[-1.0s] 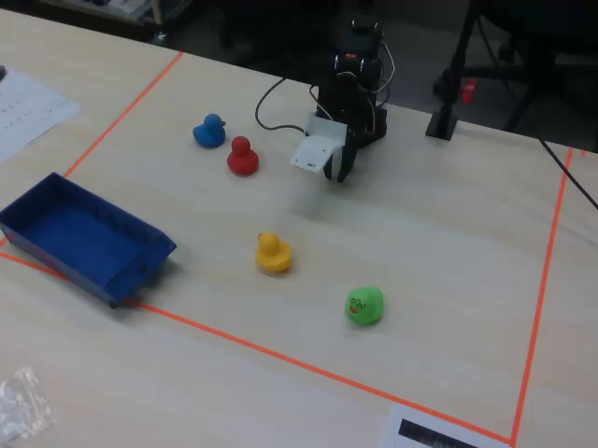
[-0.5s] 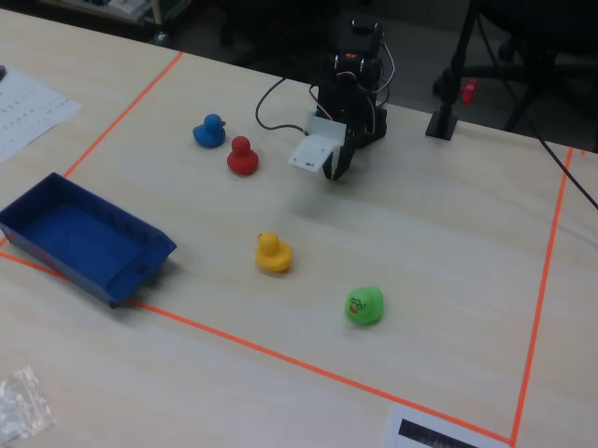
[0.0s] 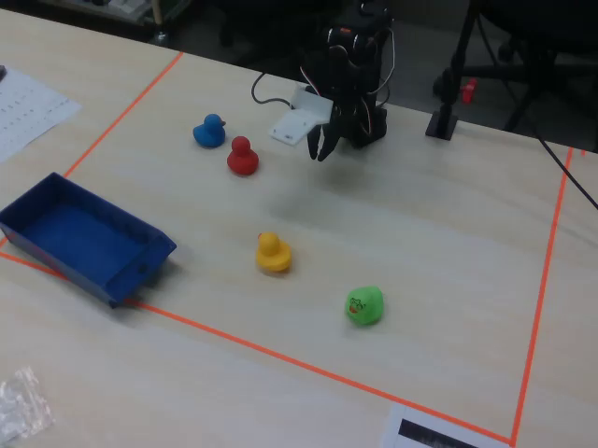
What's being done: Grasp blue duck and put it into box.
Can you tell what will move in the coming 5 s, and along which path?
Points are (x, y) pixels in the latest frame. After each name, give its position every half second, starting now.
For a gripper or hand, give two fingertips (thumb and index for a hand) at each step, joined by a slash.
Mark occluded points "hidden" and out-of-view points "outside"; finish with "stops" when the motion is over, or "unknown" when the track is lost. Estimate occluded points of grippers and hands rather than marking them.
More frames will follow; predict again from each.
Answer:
blue rubber duck: (209, 132) (209, 132) (209, 132) (209, 132) (209, 132) (209, 132) (207, 130) (167, 150) (126, 170) (86, 190) (85, 203)
black robot gripper: (313, 159)/(320, 161) (238, 108)/(244, 118) (193, 77)/(197, 104) (182, 80)/(188, 113) (193, 105)/(204, 137) (203, 119)/(214, 149) (206, 128)/(213, 145) (166, 147)/(171, 161) (126, 166)/(129, 178) (87, 185)/(87, 194) (130, 175)/(131, 182)
bystander's hand: outside outside outside outside outside (105, 12)/(98, 25) (135, 21)/(124, 29) outside outside outside outside

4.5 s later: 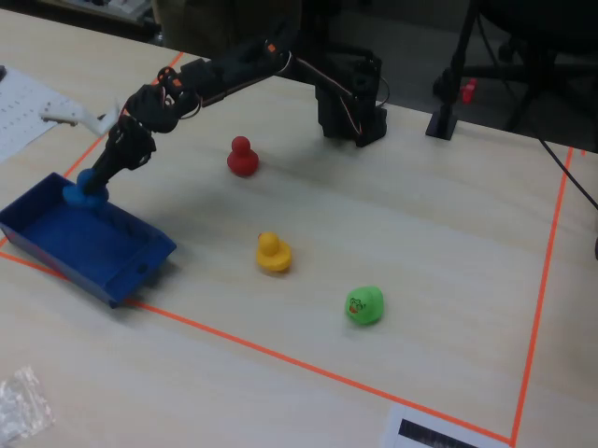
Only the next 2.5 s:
blue rubber duck: (86, 190) (85, 203) (85, 216) (84, 224) stops
black robot gripper: (87, 185)/(87, 194) (130, 175)/(131, 182) (172, 166)/(176, 170) (218, 163)/(223, 166) (268, 170)/(274, 172) (318, 177)/(325, 179)

